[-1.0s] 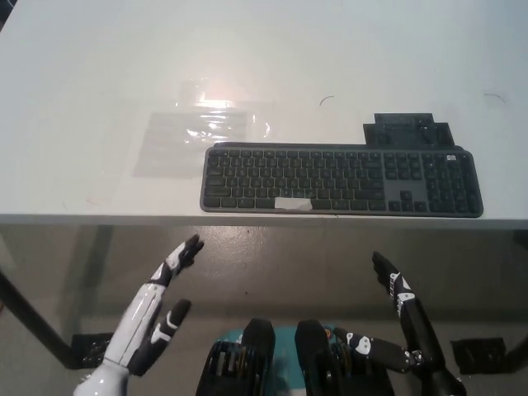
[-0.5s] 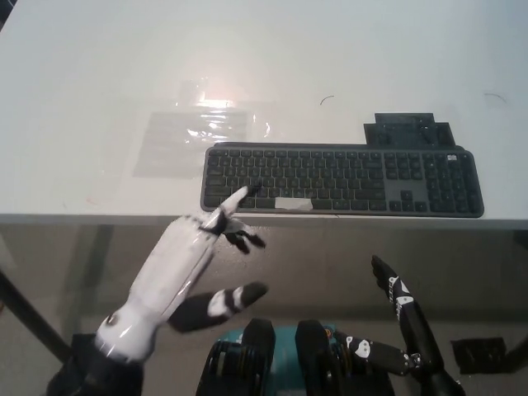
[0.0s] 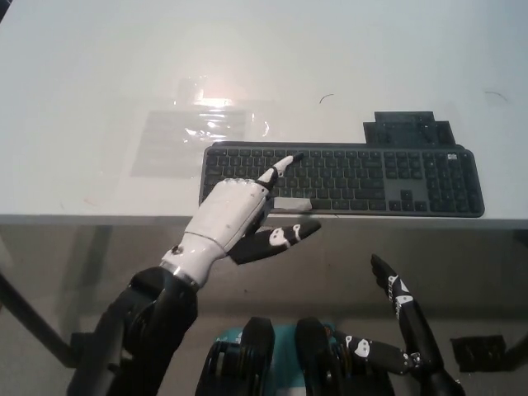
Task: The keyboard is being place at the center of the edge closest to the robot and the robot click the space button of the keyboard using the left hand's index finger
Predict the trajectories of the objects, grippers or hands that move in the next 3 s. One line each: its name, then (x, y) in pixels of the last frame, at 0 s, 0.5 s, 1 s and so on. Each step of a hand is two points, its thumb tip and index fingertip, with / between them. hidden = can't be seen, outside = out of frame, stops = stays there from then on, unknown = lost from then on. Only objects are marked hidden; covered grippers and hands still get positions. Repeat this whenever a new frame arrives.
left robot hand: (318, 224)/(302, 155) (327, 230)/(304, 177) (320, 239)/(297, 196) (320, 233)/(299, 192) (323, 264)/(304, 211) (316, 289)/(306, 195) (228, 316)/(237, 226)
right robot hand: (334, 333)/(373, 256) (334, 330)/(374, 252) (336, 326)/(376, 248) (336, 321)/(375, 240) (336, 323)/(375, 243) stops

